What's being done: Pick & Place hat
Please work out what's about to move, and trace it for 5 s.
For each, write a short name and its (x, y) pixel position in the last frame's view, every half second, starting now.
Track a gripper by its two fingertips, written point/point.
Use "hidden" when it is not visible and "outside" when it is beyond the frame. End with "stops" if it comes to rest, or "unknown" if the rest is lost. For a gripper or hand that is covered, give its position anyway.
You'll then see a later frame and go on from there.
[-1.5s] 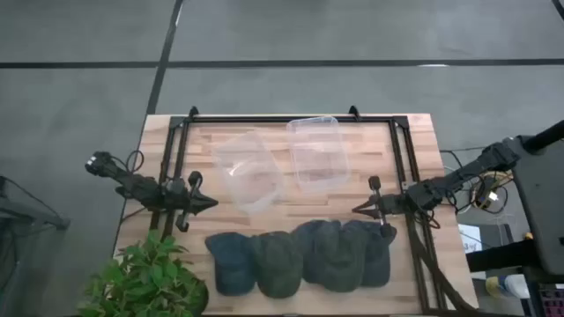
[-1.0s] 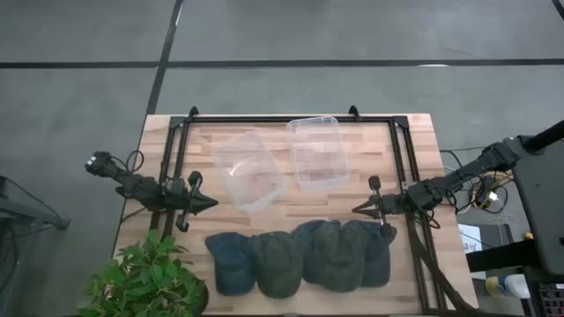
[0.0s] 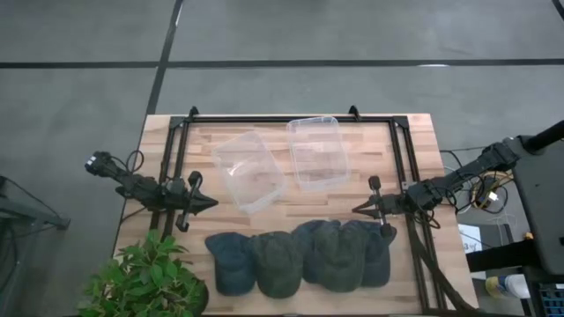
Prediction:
robot's right gripper: (351, 212)/(351, 212) (353, 211)/(353, 211) (370, 208)/(370, 208) (349, 231)/(345, 223) (323, 269)/(319, 253) (333, 288)/(331, 272) (334, 311)/(333, 296) (336, 306)/(337, 292) (337, 300)/(337, 287) (335, 293)/(335, 281) (335, 294)/(333, 282)

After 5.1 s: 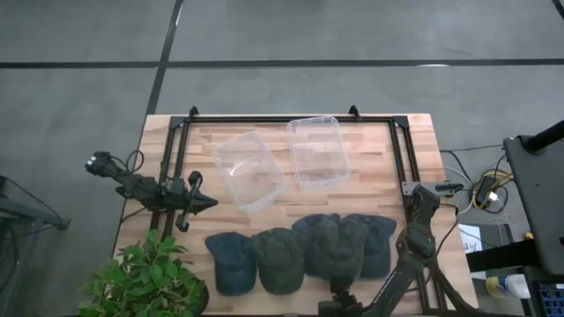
robot's right gripper: (334, 297)/(332, 284) (337, 299)/(336, 286) (340, 289)/(338, 277) (338, 304)/(337, 290) (344, 315)/(354, 305) outside/(334, 310) outside/(308, 311) (316, 315)/(318, 310) (319, 313)/(318, 311) outside/(312, 315) (330, 299)/(333, 290)

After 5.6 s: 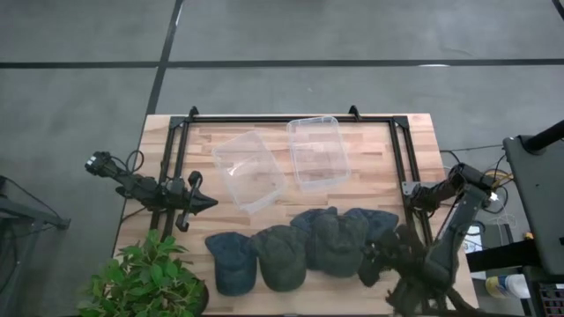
dark green cap: (340, 242) (340, 242) (340, 242) (340, 242) (337, 244) (337, 244) (336, 242) (342, 228) (350, 205) (346, 194) (348, 185)
robot's right gripper: (361, 245)/(367, 239) (363, 227)/(376, 216) (363, 224)/(374, 214) (359, 224)/(368, 215) (357, 230)/(363, 220) (358, 228)/(359, 227) (355, 224)/(355, 224) (357, 208)/(357, 208) (356, 198)/(356, 198) (357, 181)/(357, 181) (359, 171)/(359, 171)

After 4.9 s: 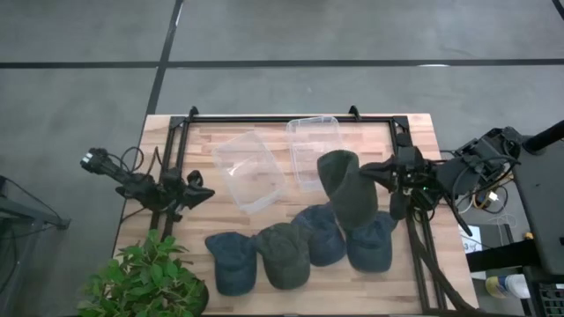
dark green cap: (348, 188) (346, 173) (344, 161) (337, 163) (331, 160) (325, 157) (320, 155) (319, 157) (315, 158) (308, 154) (301, 144)
robot's left gripper: (217, 195)/(216, 197) (232, 190)/(231, 198) (255, 188)/(257, 197) (277, 173)/(277, 181) (298, 169)/(298, 177) (298, 168)/(296, 178) (297, 164)/(295, 175) (296, 161)/(295, 172) (295, 166)/(291, 178) (294, 174)/(294, 174) (292, 171)/(292, 171)
robot's right gripper: (359, 172)/(359, 172) (357, 160)/(357, 160) (349, 149)/(349, 149) (343, 143)/(343, 143) (329, 138)/(329, 138) (327, 136)/(327, 136) (327, 137)/(327, 137) (326, 139)/(326, 139) (325, 135)/(325, 135) (319, 132)/(319, 132) (329, 133)/(334, 120)

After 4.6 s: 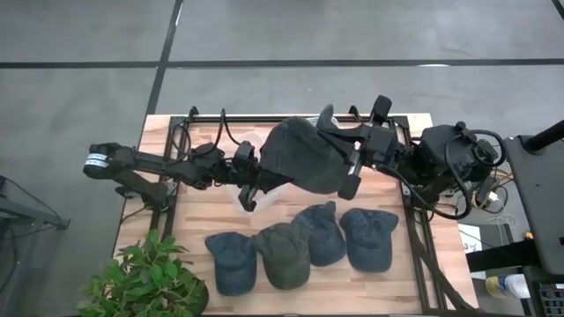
dark green cap: (307, 153) (300, 142) (293, 131) (290, 135) (288, 143) (286, 147) (290, 136) (296, 116) (302, 114) (308, 125) (320, 132)
robot's left gripper: (293, 175)/(293, 176) (290, 168)/(290, 169) (274, 148)/(274, 149) (269, 155)/(268, 155) (269, 160)/(269, 160) (274, 160)/(272, 164) (279, 157)/(276, 166) (278, 162)/(275, 171) (272, 169)/(270, 179) (255, 159)/(250, 170) (256, 157)/(251, 168)
robot's right gripper: (318, 133)/(318, 133) (329, 144)/(336, 126) (326, 181)/(333, 166) (313, 189)/(316, 182) (313, 177)/(315, 171) (313, 172)/(313, 172) (311, 157)/(311, 157) (320, 134)/(320, 134) (318, 134)/(318, 134) (320, 146)/(320, 146) (332, 147)/(332, 147)

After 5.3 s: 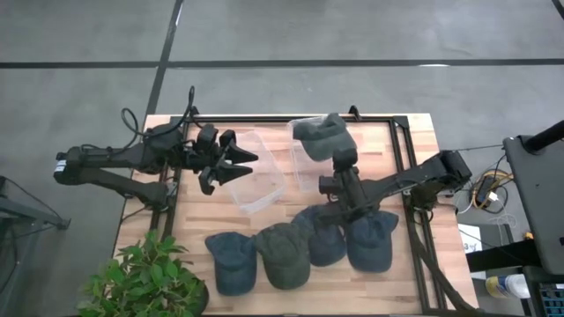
dark green cap: (325, 137) (322, 144) (319, 145) (308, 139) (305, 137) (306, 137) (307, 125) (312, 107) (312, 93) (284, 88) (267, 97)
clear plastic bin: (319, 153) (319, 153) (316, 153) (308, 154) stops
robot's left gripper: (256, 158)/(252, 169) (258, 159)/(254, 171) (258, 159)/(254, 171) (258, 159)/(255, 170) (258, 159)/(255, 170) (258, 159)/(255, 170) (258, 158)/(255, 170) (261, 156)/(259, 169) (279, 153)/(279, 167) (270, 130)/(270, 141) (266, 123)/(266, 134)
robot's right gripper: (335, 150)/(335, 150) (329, 156)/(329, 156) (324, 161)/(324, 161) (316, 153)/(316, 153) (317, 151)/(317, 151) (318, 155)/(318, 154) (321, 141)/(321, 141) (337, 127)/(338, 126) (339, 112)/(339, 111) (323, 107)/(323, 107) (306, 117)/(307, 117)

